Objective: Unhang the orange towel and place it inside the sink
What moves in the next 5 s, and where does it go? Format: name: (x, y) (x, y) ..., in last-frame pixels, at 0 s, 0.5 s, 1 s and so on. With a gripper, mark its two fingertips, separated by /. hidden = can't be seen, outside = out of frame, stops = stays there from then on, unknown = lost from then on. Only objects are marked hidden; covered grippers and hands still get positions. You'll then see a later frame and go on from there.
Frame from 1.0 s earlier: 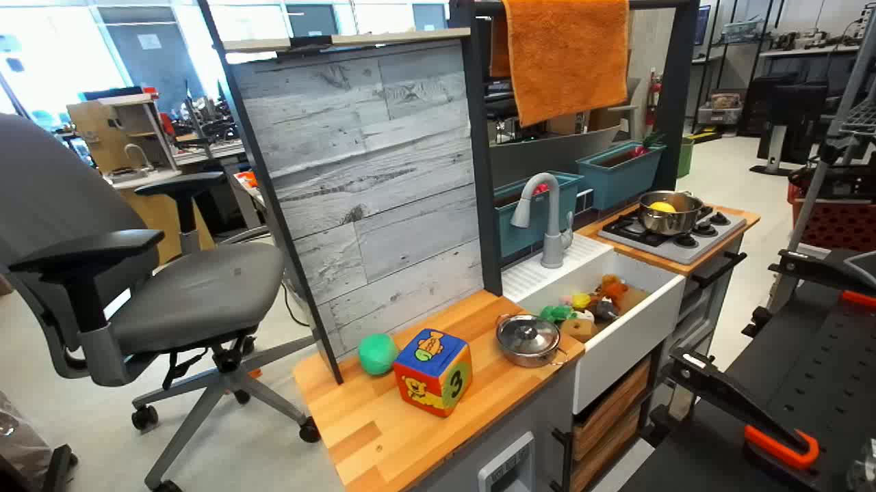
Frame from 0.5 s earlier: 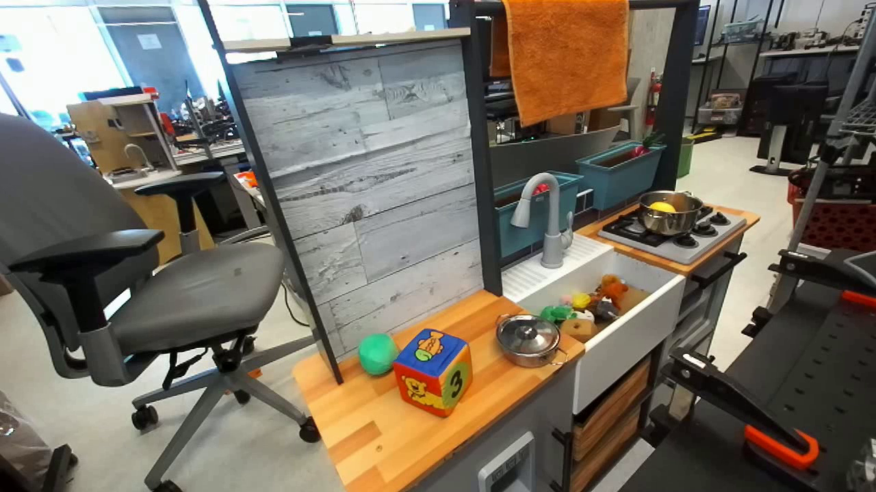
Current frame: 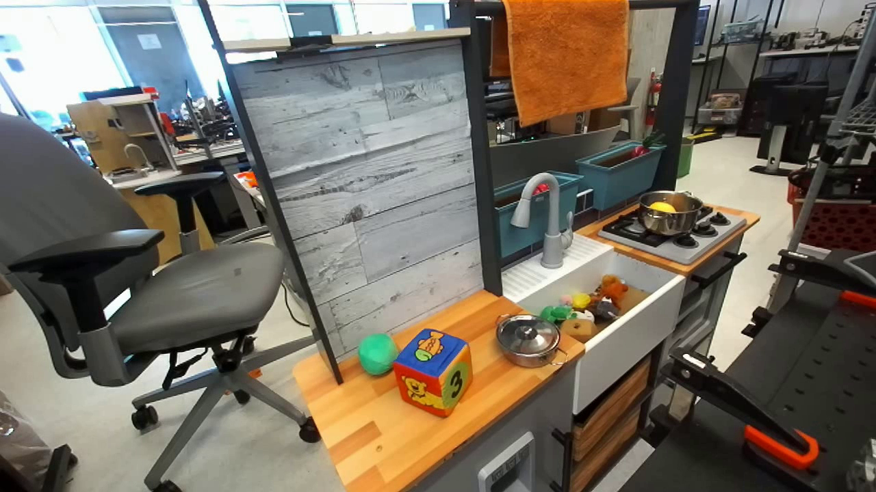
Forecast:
orange towel: (564, 57) (564, 57) (564, 57) (564, 57) (564, 57) (564, 57) (564, 57) (564, 57) (592, 55) (634, 53) (676, 50)
gripper: outside outside outside outside outside outside outside (618, 6)/outside (605, 4)/outside outside outside

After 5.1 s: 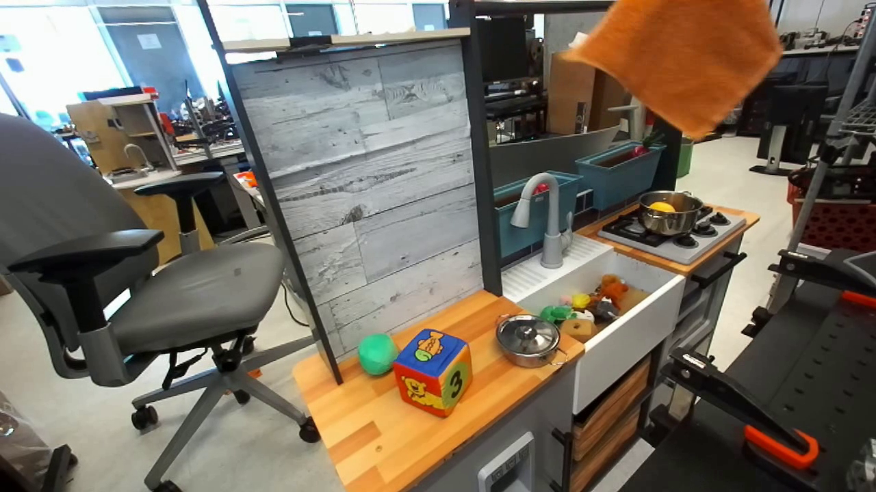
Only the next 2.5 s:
orange towel: (682, 49) (674, 94) (667, 139) (658, 182) (639, 212) (631, 244)
gripper: outside outside (701, 68)/(699, 68) (670, 110)/(669, 110) (646, 144)/(644, 144) (631, 166)/(630, 166)

